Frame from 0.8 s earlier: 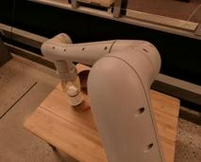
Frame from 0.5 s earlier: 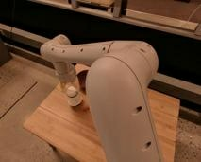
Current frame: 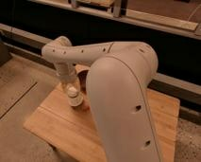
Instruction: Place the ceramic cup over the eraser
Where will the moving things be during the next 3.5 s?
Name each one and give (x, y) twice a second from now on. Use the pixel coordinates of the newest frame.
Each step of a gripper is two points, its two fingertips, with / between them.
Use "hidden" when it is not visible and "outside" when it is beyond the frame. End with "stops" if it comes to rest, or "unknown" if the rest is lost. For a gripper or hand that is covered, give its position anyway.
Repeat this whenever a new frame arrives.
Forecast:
robot's right gripper: (74, 92)/(75, 92) (74, 93)/(76, 93) (74, 93)/(75, 93) (71, 94)/(78, 93) (63, 95)/(84, 91) (63, 95)/(84, 91) (61, 93)/(83, 89) (52, 85)/(77, 80)

